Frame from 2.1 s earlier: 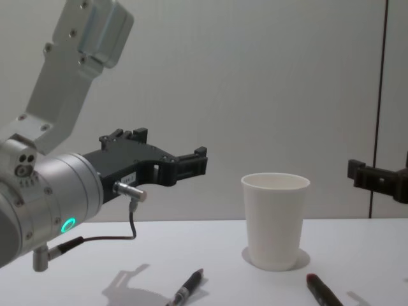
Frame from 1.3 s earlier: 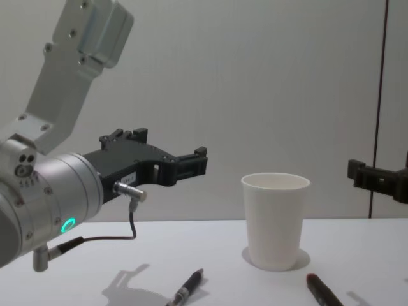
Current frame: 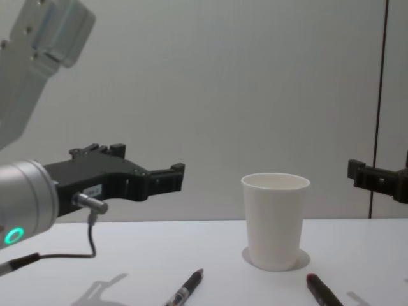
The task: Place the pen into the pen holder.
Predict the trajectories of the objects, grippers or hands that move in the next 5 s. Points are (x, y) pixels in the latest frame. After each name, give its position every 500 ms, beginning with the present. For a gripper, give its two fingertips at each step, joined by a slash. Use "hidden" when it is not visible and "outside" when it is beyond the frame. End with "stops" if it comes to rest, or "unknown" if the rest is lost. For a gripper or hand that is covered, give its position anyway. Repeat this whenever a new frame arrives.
left gripper: (120, 152)/(180, 173) (107, 172)/(168, 193) (108, 203)/(170, 227) (115, 233)/(177, 260) (122, 254)/(184, 282) (130, 270)/(193, 299) (139, 280)/(201, 305) (143, 288)/(203, 305) (146, 290)/(204, 305) (149, 292)/(201, 305) (156, 296)/(197, 305)

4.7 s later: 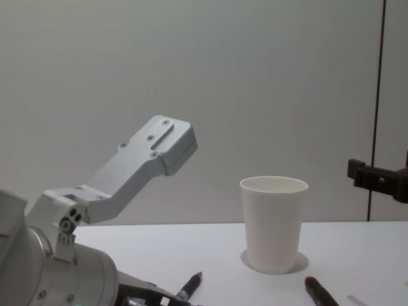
black retractable pen with silver tip: (174, 303) (174, 303) (174, 303) (174, 303) (173, 303) (172, 304) (165, 290) (157, 276) (150, 263) (156, 226) (163, 190)
left gripper: (150, 293)/(199, 305) (160, 298)/(196, 305) (170, 304)/(193, 305) (173, 305)/(191, 305) (172, 305)/(188, 305) (170, 305)/(185, 305) (163, 288)/(176, 291) (155, 272)/(167, 275) (147, 256)/(157, 260) (154, 221)/(164, 224) (160, 187)/(170, 188)

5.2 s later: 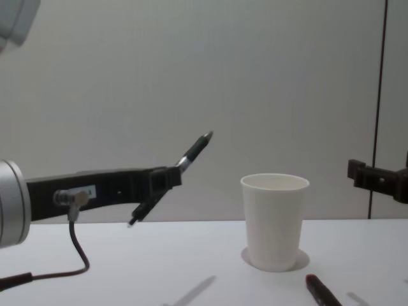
black retractable pen with silver tip: (171, 179) (215, 160) (257, 142) (277, 131) (282, 129) stops
left gripper: (167, 177)/(177, 177) (208, 158)/(220, 159) (247, 142)/(261, 142) (265, 132)/(279, 133) (270, 130)/(285, 130) stops
right gripper: (351, 169)/(407, 159) (351, 169)/(407, 159) (351, 168)/(407, 159) (349, 163)/(407, 155) (349, 136)/(403, 137) (362, 115)/(402, 129) (369, 90)/(389, 131) (358, 57)/(366, 119) (323, 46)/(336, 110) (298, 46)/(318, 108) (289, 56)/(311, 103)

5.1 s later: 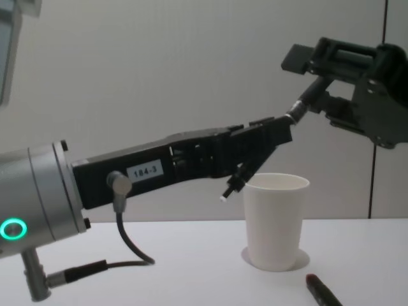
black retractable pen with silver tip: (284, 128) (285, 129) (289, 130) (288, 129) (292, 131) (325, 133) (331, 116) (330, 95) (320, 90) (298, 114) (284, 155)
left gripper: (272, 129)/(286, 129) (272, 129)/(286, 129) (270, 129)/(290, 129) (262, 128)/(307, 129) (254, 129)/(314, 129) stops
right gripper: (288, 58)/(310, 101) (294, 70)/(305, 91) (296, 73)/(302, 88) (296, 73)/(302, 88) (298, 74)/(304, 89) (327, 79)/(332, 91) (329, 68)/(337, 75) (324, 53)/(336, 55) (311, 54)/(325, 52) (288, 81)/(301, 79) (270, 108)/(285, 105)

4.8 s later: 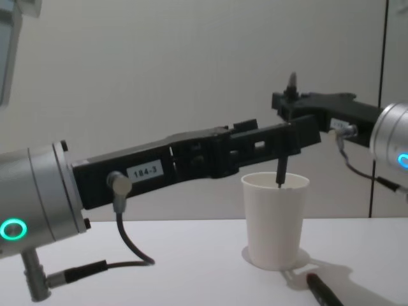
black retractable pen with silver tip: (286, 133) (282, 183) (286, 206) (285, 207) (284, 209) stops
left gripper: (253, 129)/(315, 129) (253, 129)/(315, 129) (253, 130)/(315, 129) (251, 131)/(313, 132) (249, 133)/(311, 135) (243, 138)/(304, 142) (215, 149)/(275, 159) (187, 149)/(247, 165) (166, 144)/(226, 162) (147, 137)/(207, 157) (143, 136)/(203, 156)
right gripper: (275, 101)/(289, 98) (261, 116)/(282, 112) (250, 120)/(289, 113) (257, 112)/(300, 105) (263, 104)/(311, 97) (276, 105)/(328, 98) (315, 139)/(370, 131) (346, 164)/(402, 154) (351, 169)/(407, 160) stops

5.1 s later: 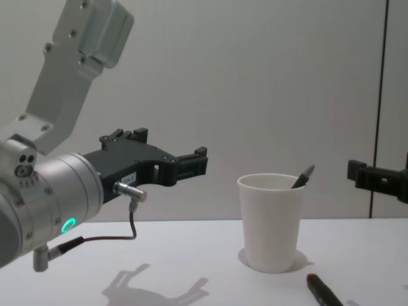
right gripper: (351, 170)/(407, 161) (358, 168)/(407, 161) (361, 168)/(407, 161) (360, 190)/(407, 183) (358, 212)/(407, 204) (347, 241)/(407, 230) (337, 266)/(402, 252) (326, 280)/(391, 263) (316, 294)/(381, 274) (306, 302)/(371, 281) (296, 305)/(360, 285)

